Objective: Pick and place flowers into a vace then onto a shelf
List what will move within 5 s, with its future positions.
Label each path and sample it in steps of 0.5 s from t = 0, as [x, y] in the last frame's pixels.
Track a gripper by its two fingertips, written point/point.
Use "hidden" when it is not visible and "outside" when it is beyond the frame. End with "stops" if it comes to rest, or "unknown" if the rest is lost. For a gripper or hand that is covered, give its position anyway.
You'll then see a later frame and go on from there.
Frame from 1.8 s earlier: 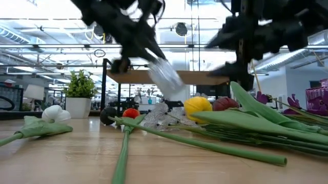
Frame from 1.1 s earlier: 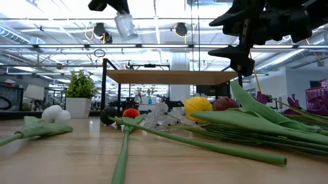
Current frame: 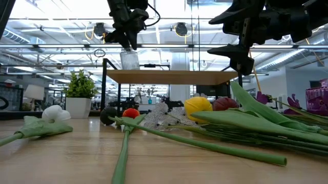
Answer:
clear ribbed glass vase: [130, 60] [134, 55] [130, 60] [131, 61] [134, 60] [134, 60] [138, 60] stops
robot's left gripper: [131, 53]/[136, 50] [134, 47]/[140, 42] [132, 53]/[137, 49] [133, 53]/[138, 49] [135, 53]/[141, 49] [135, 53]/[141, 49] [137, 53]/[143, 49] [142, 51]/[148, 46] [144, 50]/[150, 45] [145, 49]/[151, 44] [154, 18]/[158, 11]
robot's right gripper: [209, 23]/[208, 49] [209, 23]/[208, 49] [209, 23]/[208, 49] [193, 11]/[194, 32] [160, 28]/[166, 38] [141, 43]/[149, 48] [139, 40]/[147, 46] [139, 47]/[148, 52] [140, 52]/[148, 56] [142, 56]/[151, 60] [163, 19]/[165, 30]

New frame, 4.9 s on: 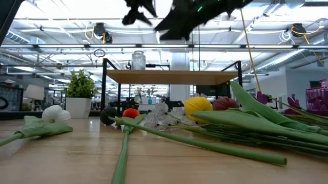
purple ribbed glass vase: [323, 100] [323, 100] [323, 100] [321, 100] [319, 100] [314, 95] [305, 77] [233, 28] [200, 44] [197, 53] [198, 58]
robot's left gripper: [152, 25]/[157, 18] [158, 2]/outside outside outside outside outside outside outside outside outside outside
robot's right gripper: [155, 29]/[160, 37] outside/[260, 15] outside outside outside/[327, 83] [324, 86]/[322, 91] [307, 63]/[307, 64] [238, 15]/[238, 16] [201, 32]/[201, 32] [206, 54]/[206, 54] [204, 54]/[204, 54]

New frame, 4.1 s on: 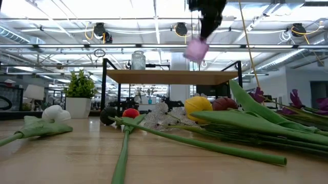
purple ribbed glass vase: [196, 50] [197, 54] [198, 59] [199, 63] stops
white tulip: [35, 128] [35, 128] [35, 128] [35, 128] [35, 128] [35, 128] [35, 128] [36, 127] [42, 126] [48, 124] [62, 121]
robot's left gripper: outside outside outside outside outside outside outside [52, 68]/[73, 60] [50, 124]/[69, 118] [75, 118]/[77, 118] [87, 113]/[87, 112]
robot's right gripper: [202, 41]/[202, 41] [206, 54]/[206, 54] [202, 54]/[203, 54] [201, 51]/[202, 51] [202, 37]/[203, 38] outside [272, 18]/[269, 28] [266, 33]/[263, 43] [255, 25]/[252, 36] stops

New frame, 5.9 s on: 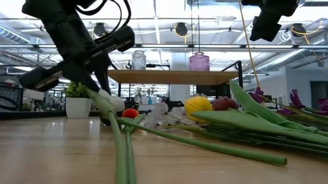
white tulip: [114, 123] [94, 98] [104, 56] [138, 10] [134, 5] [137, 10] [138, 19] [138, 28] [139, 35] [141, 40] [142, 45]
robot's left gripper: [111, 105]/[112, 104] [119, 97]/[119, 97] [142, 31]/[142, 31] outside outside outside outside [141, 7]/[144, 8] [137, 3]/[146, 3] outside outside
robot's right gripper: [255, 25]/[252, 36] [255, 25]/[252, 36] [238, 8]/[234, 21] outside outside/[208, 1] outside/[208, 2] outside/[208, 3] outside/[208, 3] outside/[208, 5] outside/[209, 5] [209, 6]/[210, 15]

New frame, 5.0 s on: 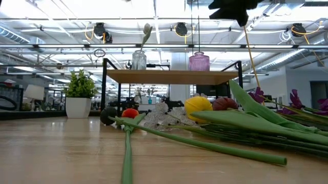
black tulip: [172, 136] [172, 136] [173, 136] [163, 141] [146, 131] [146, 43] [132, 4] [130, 6] [134, 11] [135, 17] [136, 23]
robot's left gripper: outside [99, 80]/[120, 78] [95, 111]/[116, 110] [102, 121]/[122, 119] [104, 120]/[112, 120] [143, 39]/[144, 38] outside outside outside outside outside

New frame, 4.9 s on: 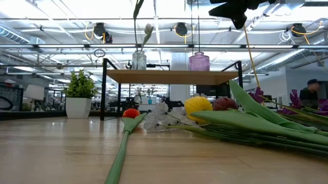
black tulip: [135, 21] [138, 28] [140, 35] [142, 42] [142, 42] [142, 42] hidden hidden hidden hidden [142, 42]
robot's left gripper: outside outside outside outside outside [146, 58]/[163, 53] [121, 97]/[139, 99] [127, 109]/[146, 110] [114, 119]/[131, 121] [140, 80]/[141, 79] outside

